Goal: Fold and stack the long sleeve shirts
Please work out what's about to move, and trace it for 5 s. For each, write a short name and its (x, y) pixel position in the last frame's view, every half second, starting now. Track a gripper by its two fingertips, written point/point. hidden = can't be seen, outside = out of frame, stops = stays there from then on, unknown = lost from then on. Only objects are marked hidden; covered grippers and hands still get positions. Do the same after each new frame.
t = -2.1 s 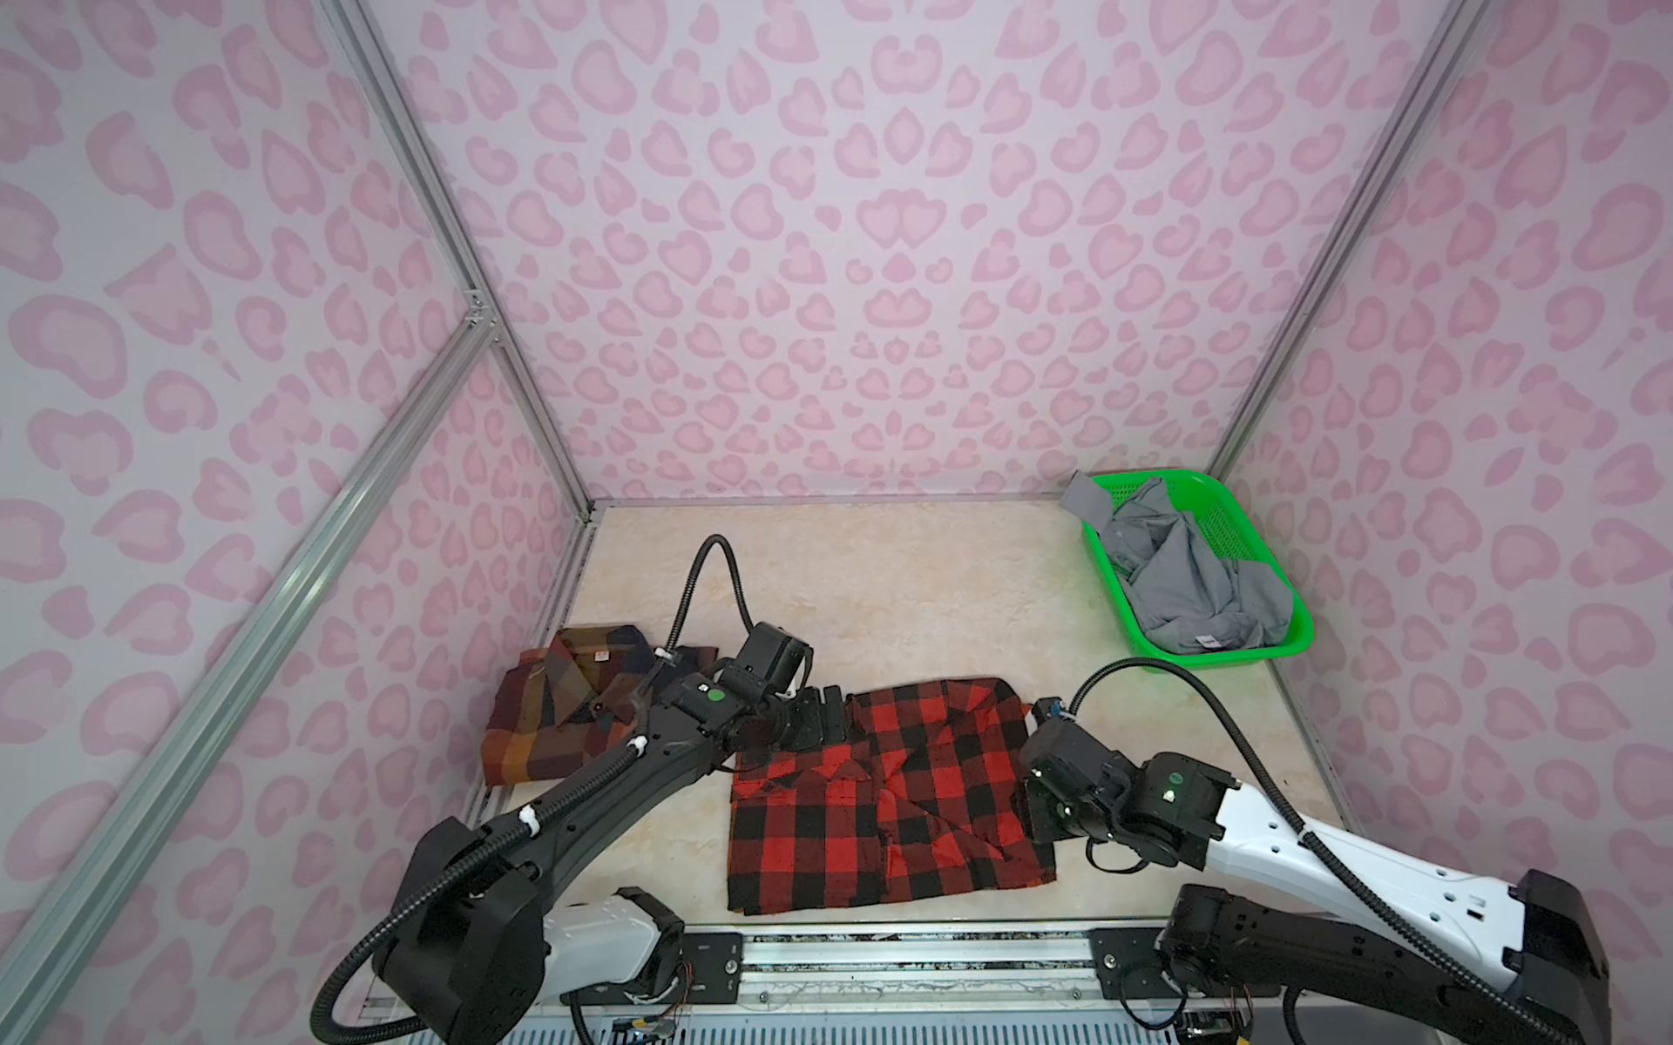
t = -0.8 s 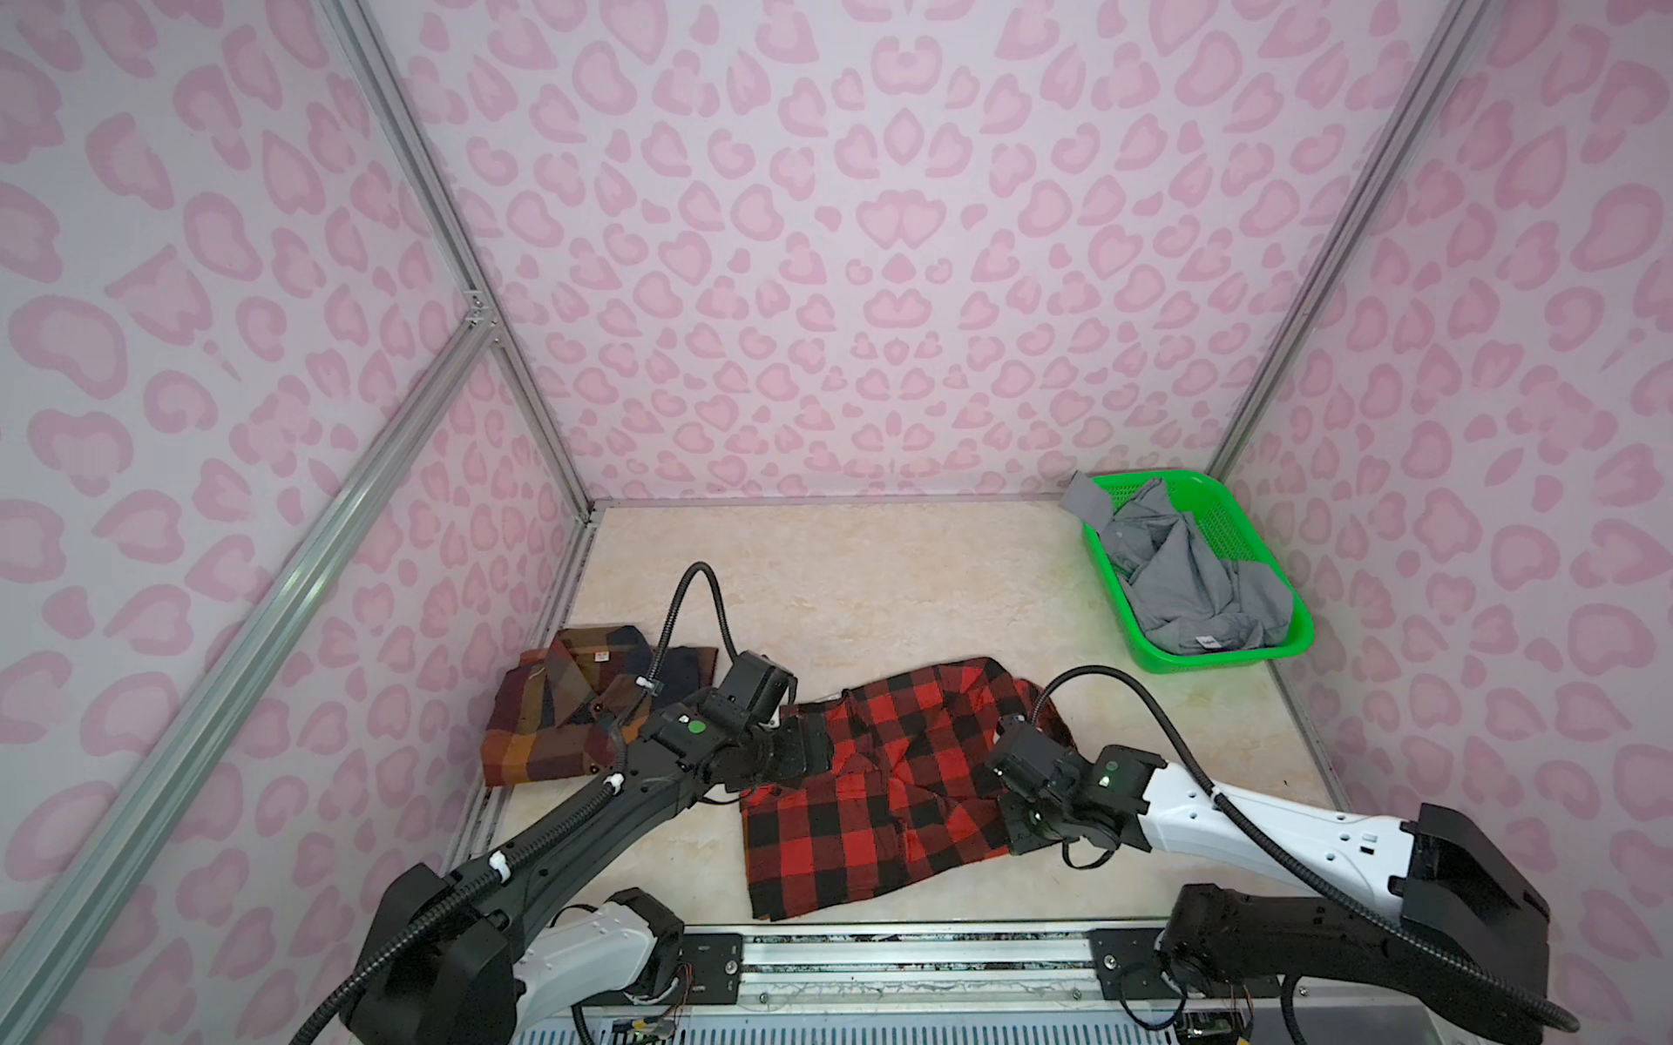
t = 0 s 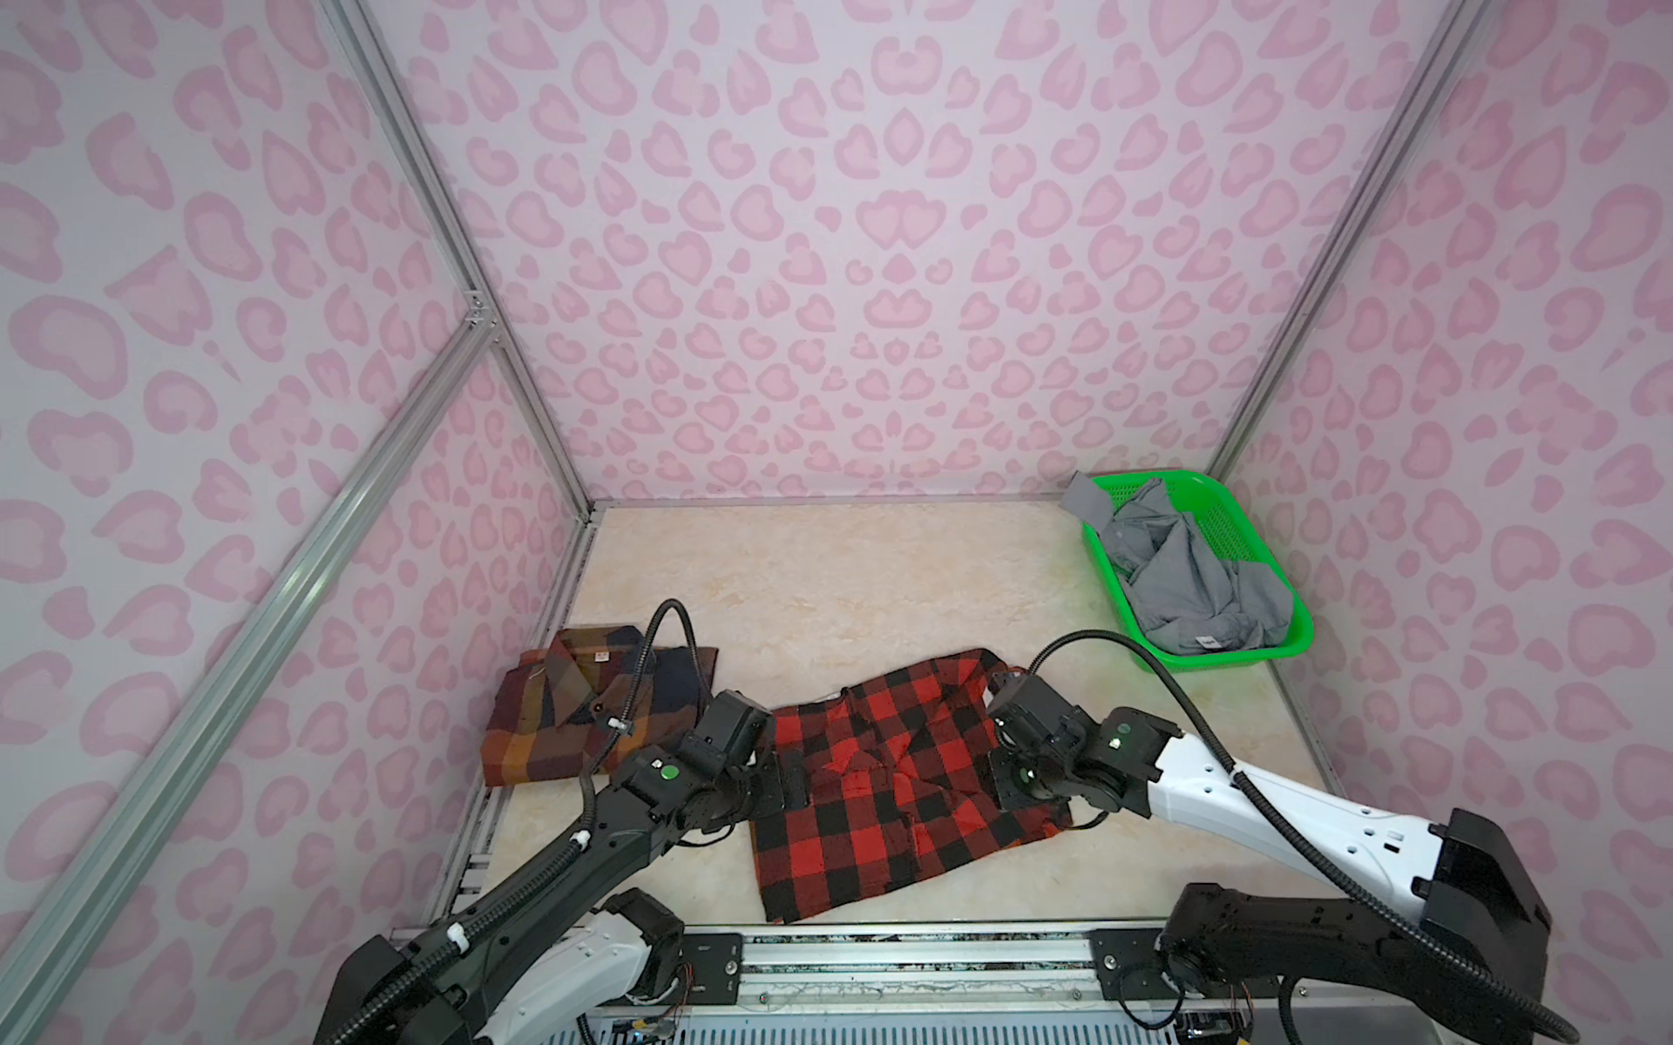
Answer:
robot's left gripper: (745, 801)/(808, 783) (720, 831)/(783, 805) (749, 803)/(804, 777) (760, 805)/(809, 778) (765, 816)/(817, 787) (733, 861)/(794, 826) (755, 839)/(809, 801) (772, 836)/(796, 816) (773, 834)/(777, 831) (752, 813)/(756, 810) (747, 782)/(751, 781)
robot's right gripper: (982, 782)/(1007, 776) (881, 765)/(900, 759) (882, 764)/(899, 761) (877, 760)/(891, 758) (882, 759)/(895, 756) (884, 758)/(896, 756) (883, 760)/(896, 757) (877, 758)/(889, 756) (869, 769)/(881, 766) (935, 752)/(948, 751) (1007, 746)/(1021, 747)

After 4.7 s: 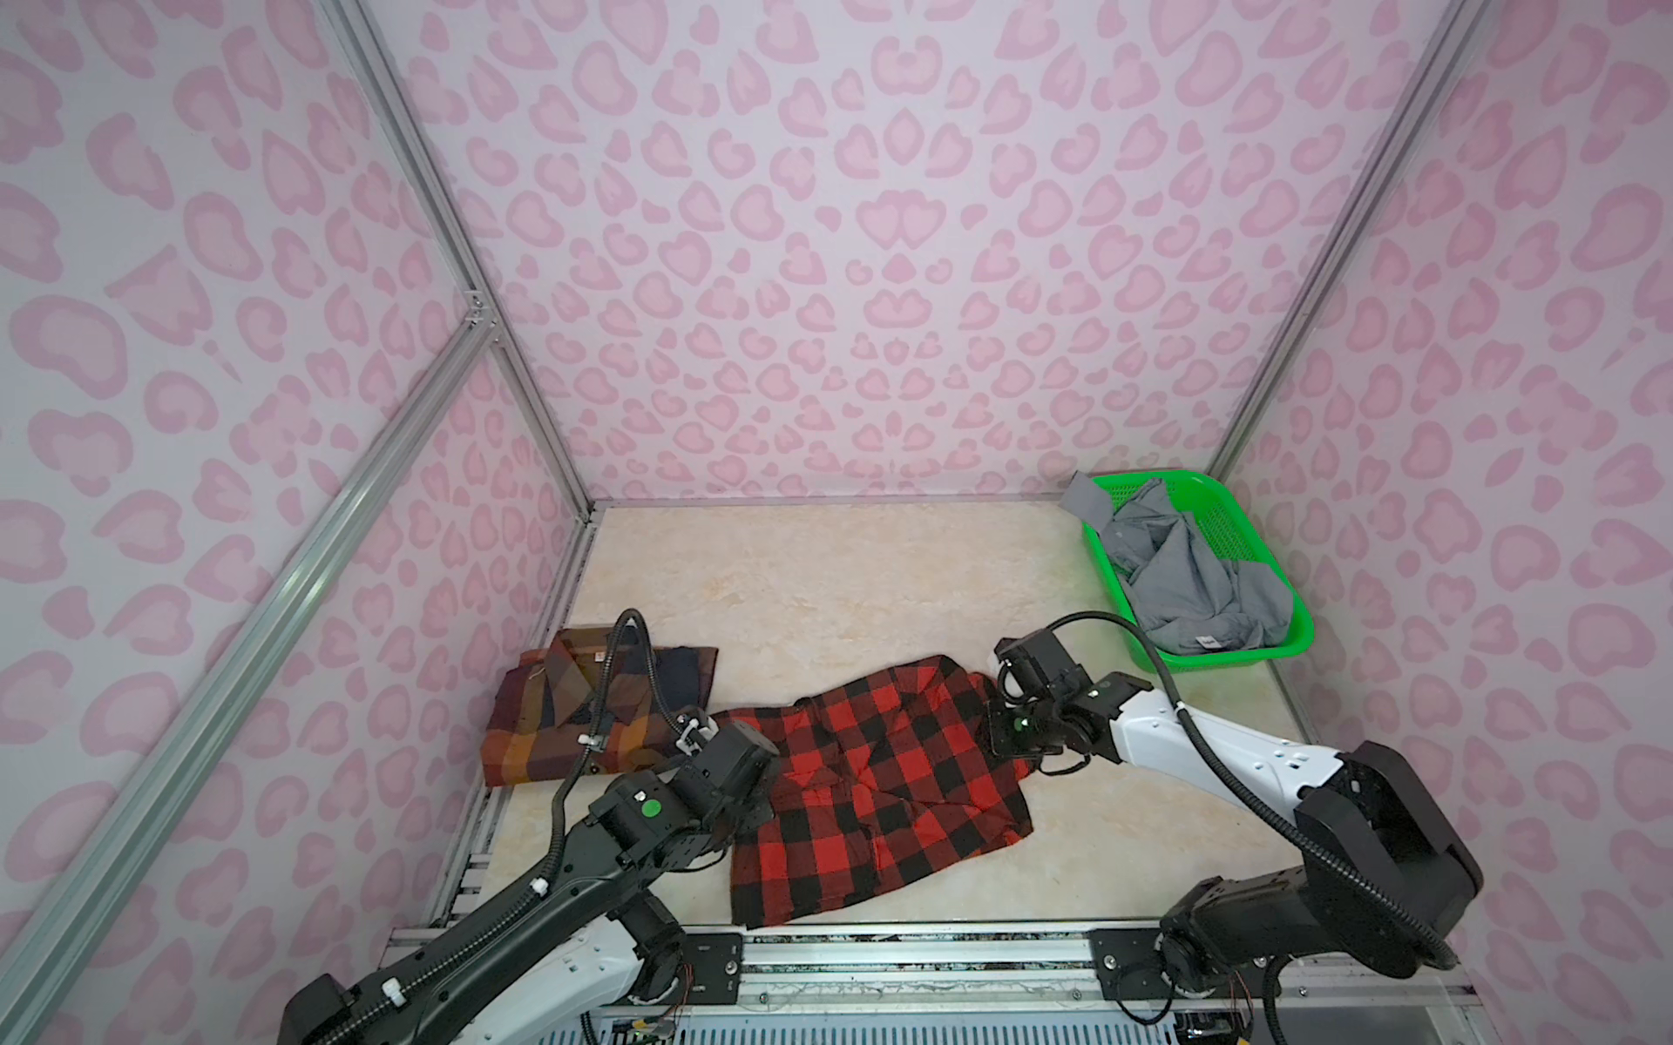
robot's left gripper: (746, 801)/(751, 799) (747, 765)/(752, 764) (749, 743)/(754, 743) (770, 723)/(775, 724) (806, 715)/(810, 717) (852, 723)/(856, 725) (897, 732)/(903, 734) (889, 699)/(938, 712) (829, 720)/(896, 721) (838, 783)/(901, 778) (852, 767)/(915, 761)
robot's right gripper: (975, 739)/(989, 739) (1013, 755)/(1027, 757) (977, 767)/(990, 768) (957, 767)/(970, 768) (947, 768)/(960, 768) (941, 772)/(952, 772) (943, 775)/(955, 776) (975, 778)/(994, 779) (966, 737)/(980, 737) (910, 712)/(921, 712) (969, 682)/(1003, 683)

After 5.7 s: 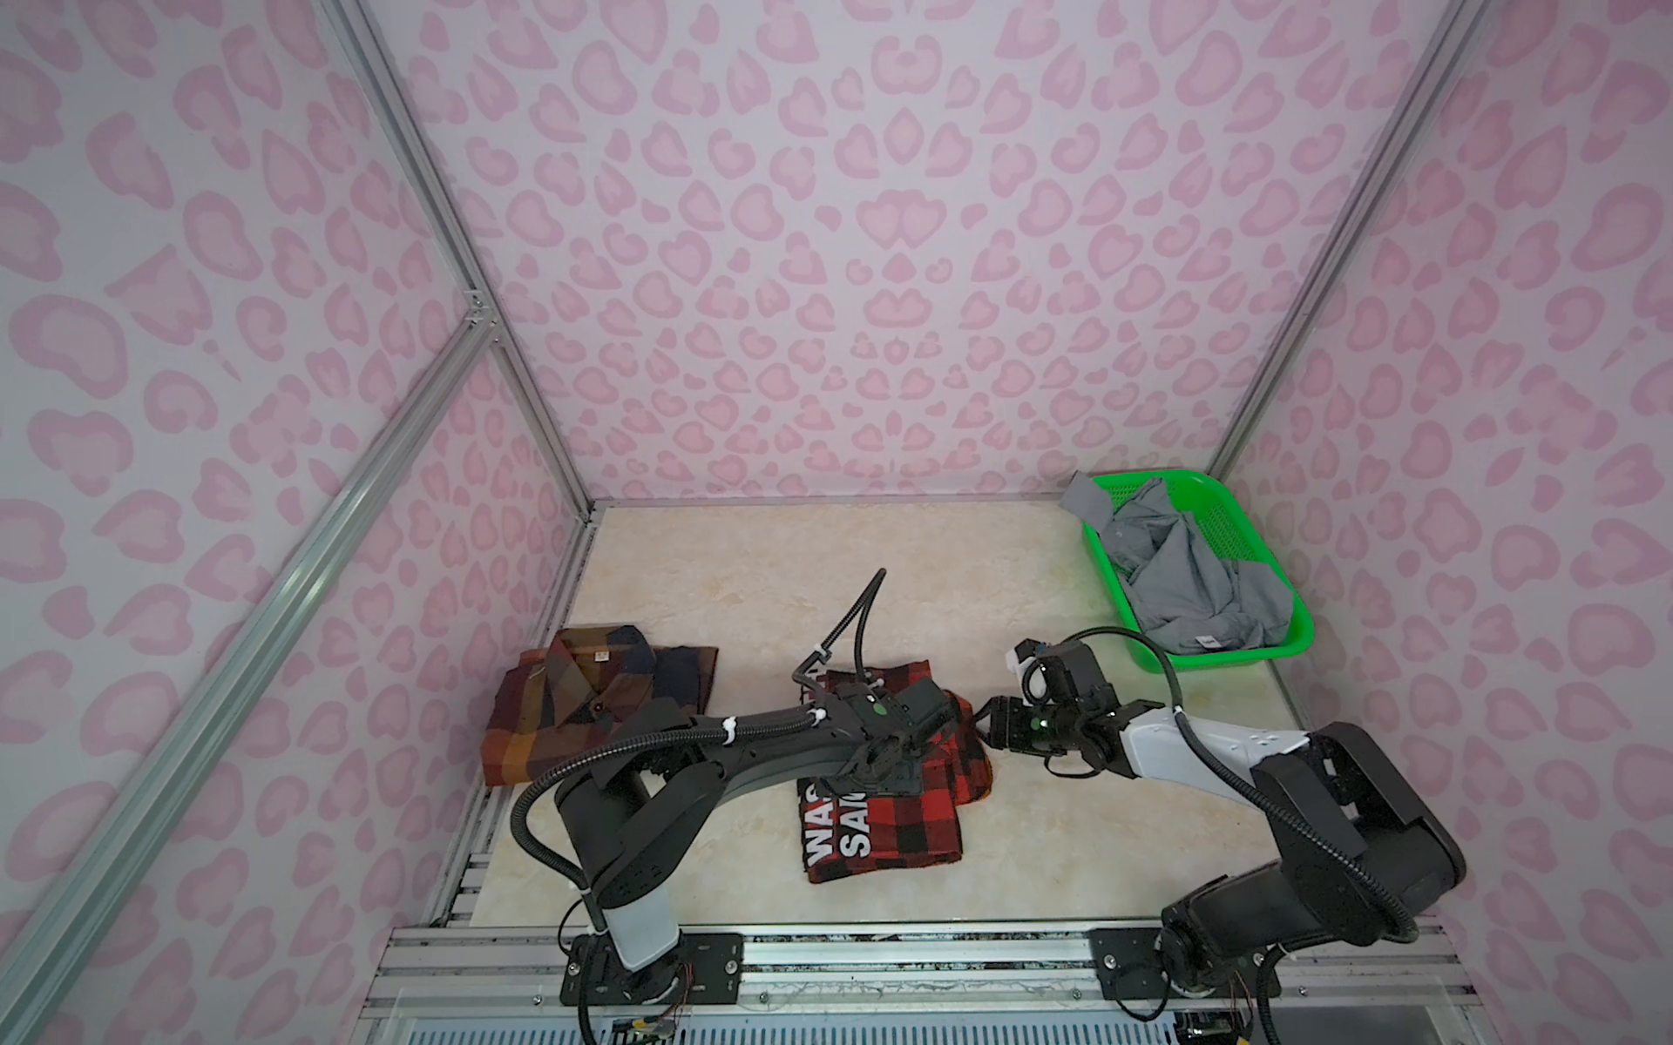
red and black plaid shirt: (889, 771) (886, 773) (884, 773) (920, 739) (1012, 733) (1017, 742) (933, 774) (931, 780) (929, 781) (886, 794) (842, 804)
robot's left gripper: (839, 780)/(900, 778) (838, 786)/(899, 783) (840, 786)/(901, 783) (845, 726)/(910, 713) (805, 711)/(865, 690) (726, 743)/(781, 716) (682, 769)/(738, 740) (706, 783)/(766, 755) (748, 804)/(803, 778) (767, 776)/(823, 751) (747, 704)/(807, 684)
robot's right gripper: (970, 729)/(997, 734) (931, 759)/(959, 762) (924, 750)/(926, 750) (966, 715)/(968, 715) (1066, 668)/(1068, 667) (968, 709)/(970, 708) (871, 798)/(890, 778) (915, 778)/(946, 760) (1028, 773)/(1059, 771) (983, 842)/(1010, 838) (842, 881)/(875, 865)

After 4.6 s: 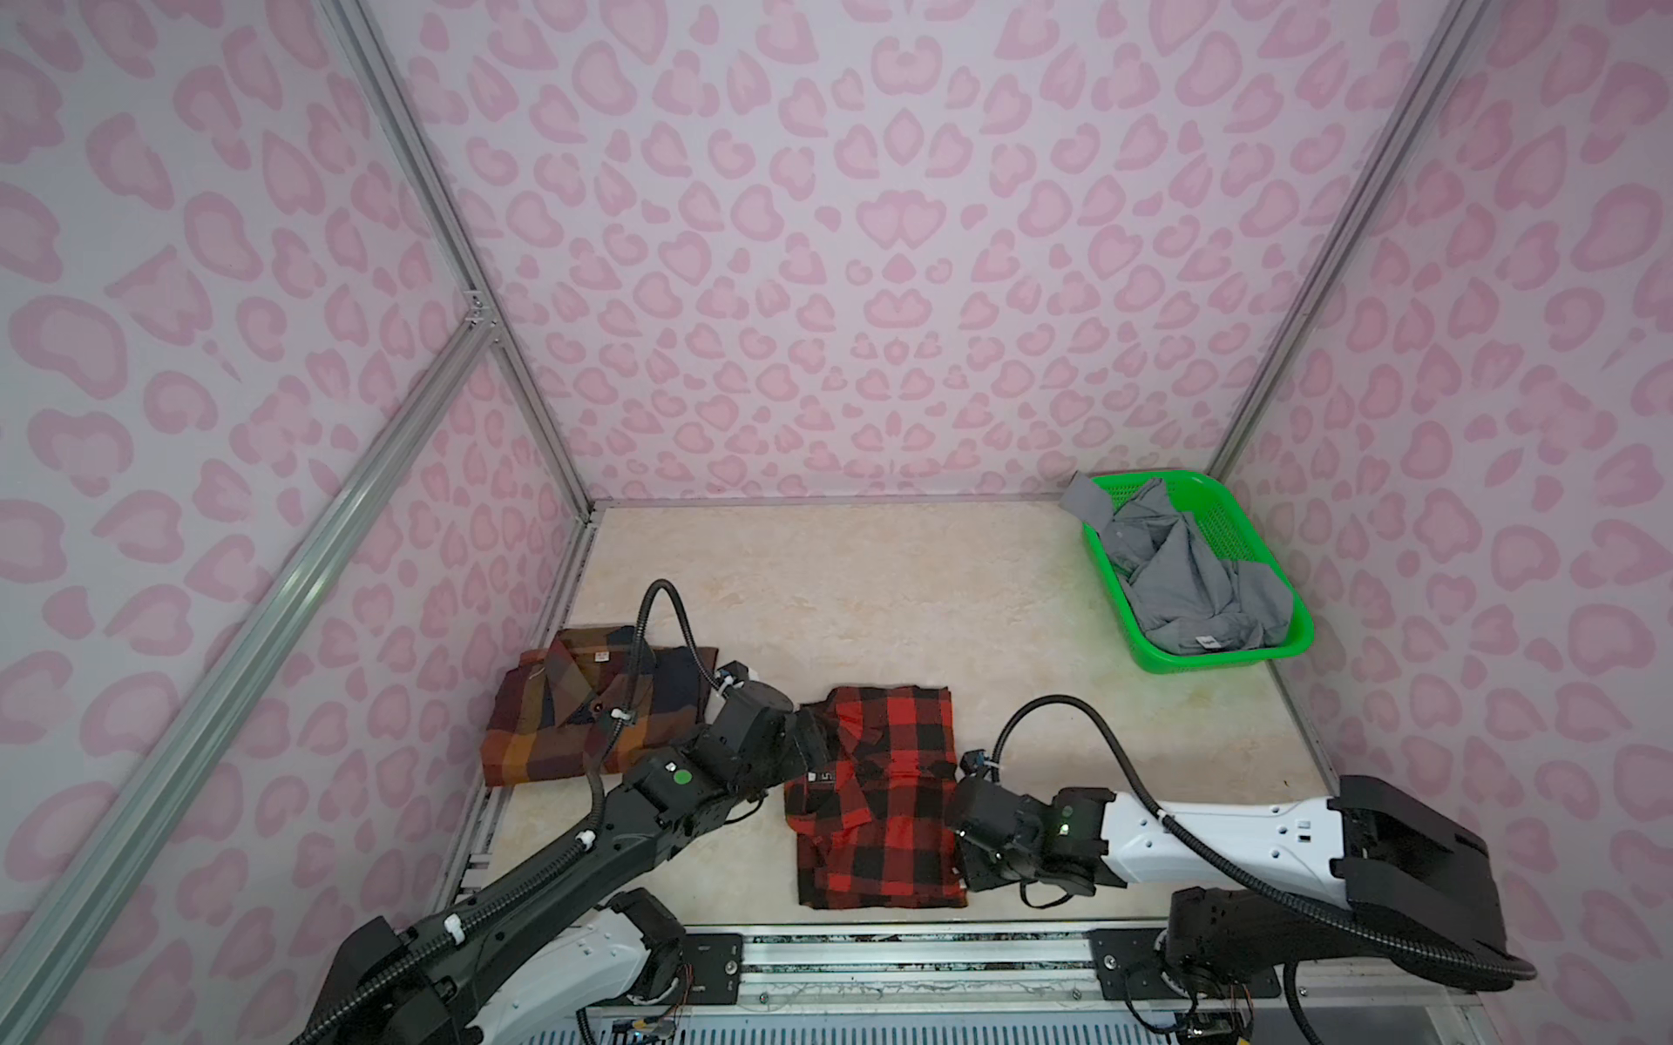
red and black plaid shirt: (876, 797) (839, 805) (839, 805) (900, 797) (975, 786) (975, 786) (975, 784) (975, 782) (977, 783) (946, 773) (816, 733)
robot's left gripper: (766, 754)/(822, 729) (740, 719)/(801, 700) (753, 793)/(808, 772) (761, 787)/(818, 767) (806, 768)/(862, 758) (833, 772)/(885, 767) (855, 786)/(884, 784) (835, 767)/(888, 763) (843, 815)/(906, 816) (901, 801)/(904, 801) (815, 716)/(821, 715)
robot's right gripper: (955, 862)/(981, 856) (862, 845)/(894, 830) (891, 728)/(911, 718) (991, 776)/(996, 776) (1058, 808)/(1088, 819) (1048, 779)/(1081, 786) (1039, 765)/(1047, 766) (1036, 760)/(1075, 764) (1030, 782)/(1071, 787) (1013, 779)/(1027, 781) (915, 732)/(917, 732)

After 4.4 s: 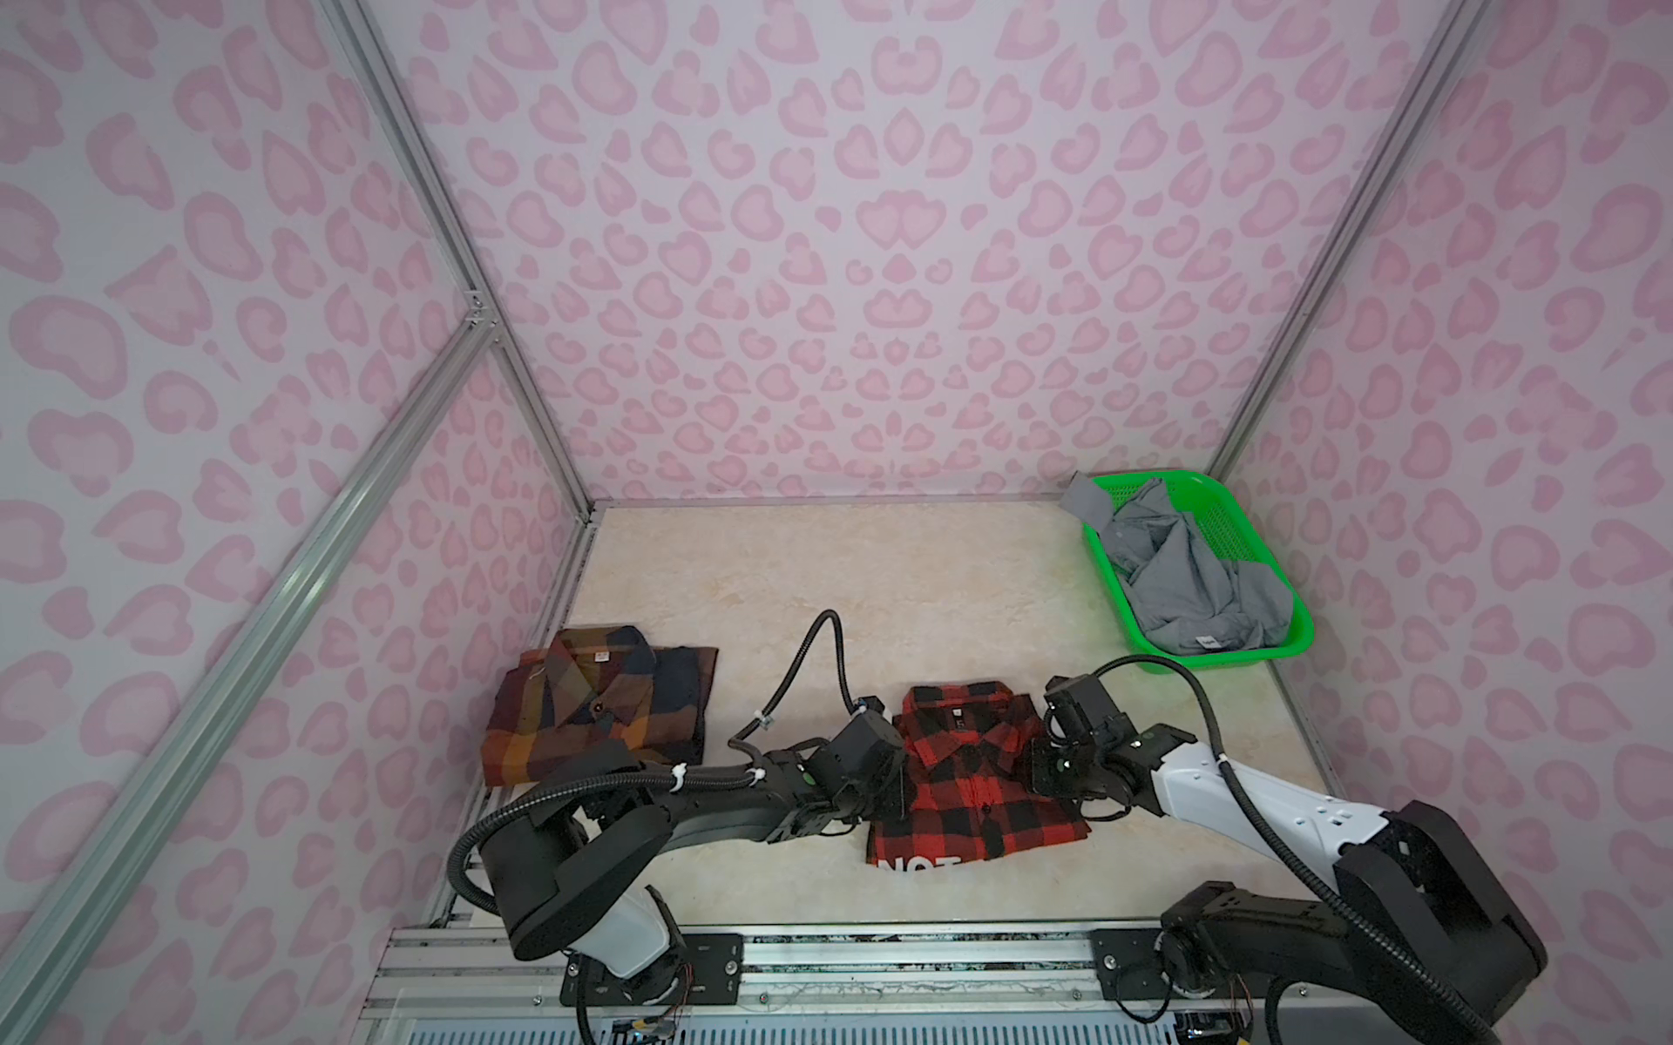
red and black plaid shirt: (973, 781) (842, 741) (711, 701) (628, 675) (620, 682) (612, 692) (606, 692) stops
robot's left gripper: (892, 802)/(911, 801) (844, 744)/(850, 743) (636, 659)/(642, 655) (554, 664)/(560, 660) (545, 671)/(551, 668) (515, 626)/(553, 592) (555, 657)/(615, 611) (618, 702)/(683, 675) (626, 676)/(690, 656) (622, 659)/(686, 642) (622, 651)/(686, 634)
robot's right gripper: (1016, 778)/(1043, 781) (948, 757)/(950, 757) (719, 667)/(721, 667) (652, 683)/(654, 683) (652, 684)/(653, 684) (649, 699)/(671, 695) (677, 634)/(728, 616) (984, 613)/(1057, 604) (1145, 652)/(1221, 670) (1128, 646)/(1198, 662) (1119, 634)/(1187, 648)

